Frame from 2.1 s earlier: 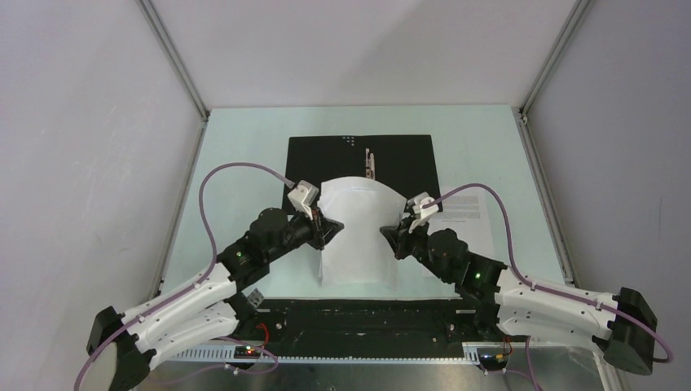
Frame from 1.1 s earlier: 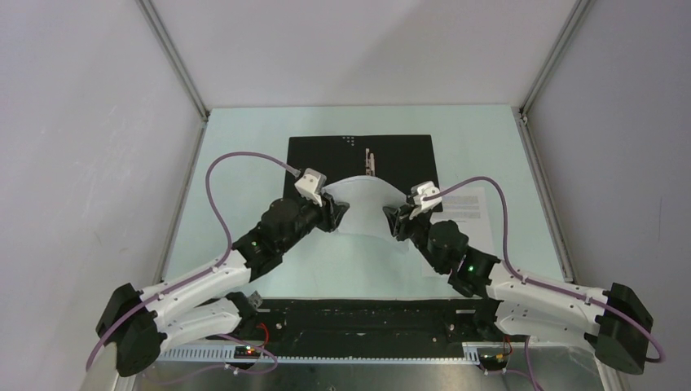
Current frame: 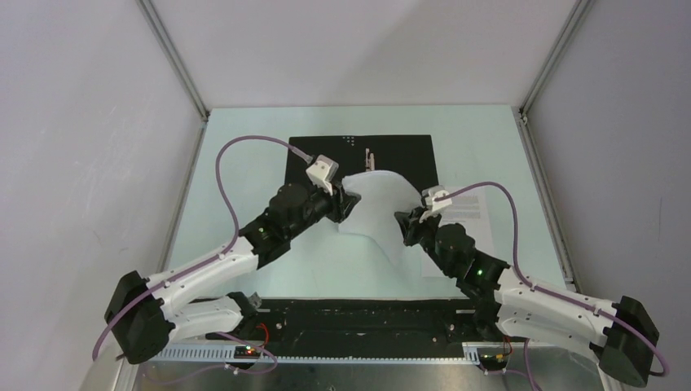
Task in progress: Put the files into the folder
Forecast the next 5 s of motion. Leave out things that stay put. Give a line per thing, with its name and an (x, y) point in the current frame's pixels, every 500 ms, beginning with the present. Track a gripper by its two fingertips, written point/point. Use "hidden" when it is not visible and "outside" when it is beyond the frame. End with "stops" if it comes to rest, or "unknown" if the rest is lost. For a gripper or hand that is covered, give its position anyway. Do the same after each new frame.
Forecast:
black folder with metal clip: (362, 174) (362, 174) (362, 174) (362, 174) (362, 174) (362, 174) (359, 177) (339, 201) (327, 223) stops
blank white paper sheet: (379, 212) (406, 164) (404, 190) (408, 188) (419, 176) (435, 169) (434, 170) (411, 177) (384, 197) (374, 220) (374, 222)
robot's left gripper: (351, 191)/(360, 195) (346, 148)/(367, 149) (356, 162)/(372, 163) (368, 160)/(379, 160) (373, 159)/(377, 159) (369, 165)/(377, 165) (372, 167)/(372, 167) (347, 196)/(347, 196) (337, 216)/(337, 216) stops
robot's right gripper: (397, 212)/(397, 212) (425, 162)/(425, 162) (435, 183)/(435, 183) (437, 173)/(437, 173) (442, 158)/(442, 158) (450, 151)/(450, 151) (449, 153)/(449, 153) (422, 155)/(422, 155) (407, 190)/(407, 190) (399, 211)/(399, 211) (396, 210)/(396, 210)

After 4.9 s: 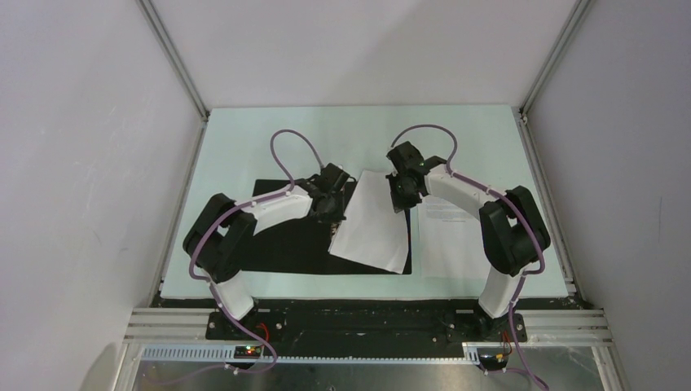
robot's left gripper: (339, 221)/(339, 221) (335, 223)/(346, 223) (331, 210)/(349, 209) (303, 234)/(320, 226) stops
robot's right gripper: (396, 210)/(396, 210) (391, 211)/(391, 211) (390, 210)/(390, 210) (390, 209)/(390, 209) (393, 210)/(393, 210) (385, 213)/(385, 213) (386, 215)/(386, 215) (386, 216)/(386, 216) (387, 218)/(387, 218) (384, 217)/(388, 216) (387, 210)/(404, 209)

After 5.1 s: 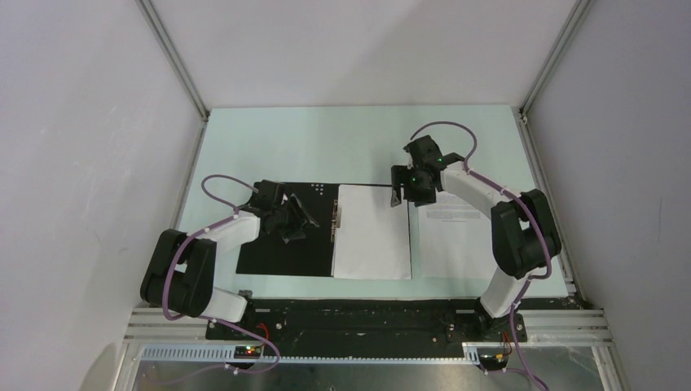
white sheet with printed text: (457, 231) (457, 231) (457, 231) (457, 230) (461, 225) (447, 215) (422, 210) (397, 209) (385, 201) (376, 202) (377, 203)
robot's left gripper: (305, 235)/(317, 224) (306, 229)/(319, 219) (307, 226)/(321, 217) (309, 221)/(322, 211) (309, 219)/(322, 209) (320, 216)/(336, 207) (349, 186)/(366, 181) (358, 187)/(368, 184) (374, 179)/(374, 179) (366, 196)/(366, 196) (355, 198)/(355, 198)
robot's right gripper: (393, 204)/(414, 204) (422, 216)/(446, 220) (415, 225)/(440, 229) (424, 227)/(434, 230) (431, 229)/(431, 229) (423, 216)/(423, 216) (381, 214)/(381, 214) (369, 215)/(369, 215) (374, 200)/(402, 201) (413, 174)/(426, 168) (402, 192)/(397, 173)

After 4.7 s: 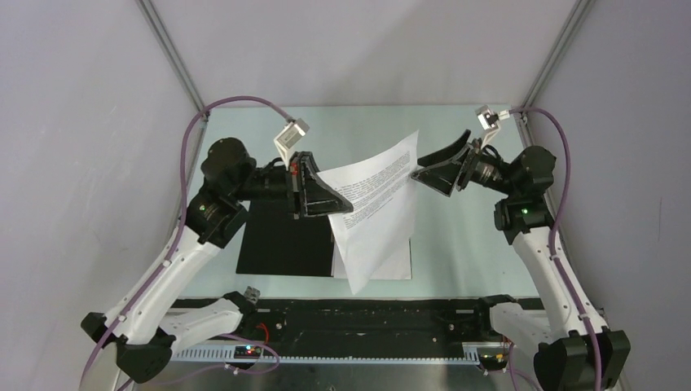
white sheet with printed text: (374, 207) (381, 199) (380, 197) (380, 197) (383, 210) (384, 231) (382, 229) (372, 228) stops
robot's left gripper: (354, 205)/(354, 205) (350, 184)/(350, 184) (342, 181)/(347, 187) (350, 206)/(351, 207) (356, 204)/(359, 205) (355, 214)/(363, 214) (325, 209)/(336, 207) (297, 241)/(301, 238) stops
robot's right gripper: (412, 173)/(417, 160) (398, 212)/(394, 194) (394, 202)/(394, 202) (395, 196)/(395, 196) (396, 205)/(396, 205) (399, 228)/(399, 228) (394, 225)/(394, 225) (384, 222)/(384, 222) (380, 225)/(380, 225) (378, 225)/(390, 228) (392, 224)/(412, 229)

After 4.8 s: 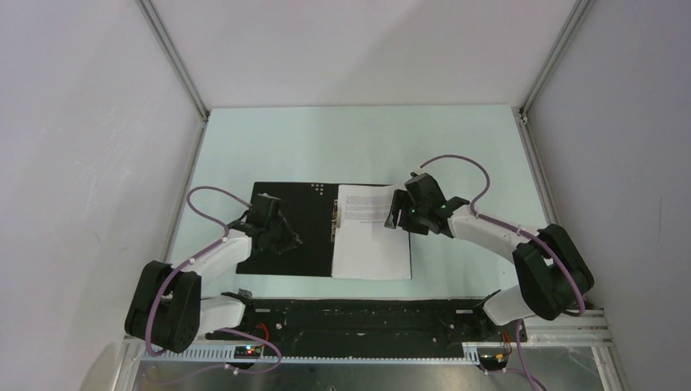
robot's right gripper: (386, 224)/(405, 228) (395, 229)/(416, 234) (390, 237)/(411, 242) (387, 239)/(408, 244) (386, 239)/(408, 243) (388, 233)/(411, 238) (346, 213)/(362, 213) (340, 218)/(349, 218) (339, 220)/(348, 219) stops

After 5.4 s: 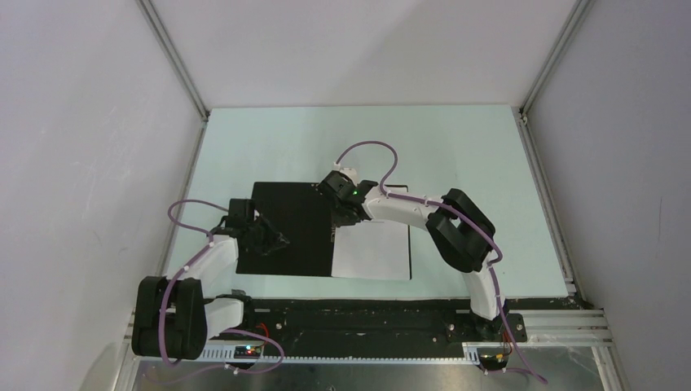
robot's left gripper: (284, 243)/(286, 241) (284, 244)/(286, 242) (283, 244)/(285, 242) (283, 244)/(285, 242) (284, 244)/(285, 242) (284, 243)/(286, 241) (284, 242)/(286, 240) (284, 226)/(291, 219) (297, 217)/(305, 211) (300, 218)/(308, 213) (318, 211)/(325, 207)

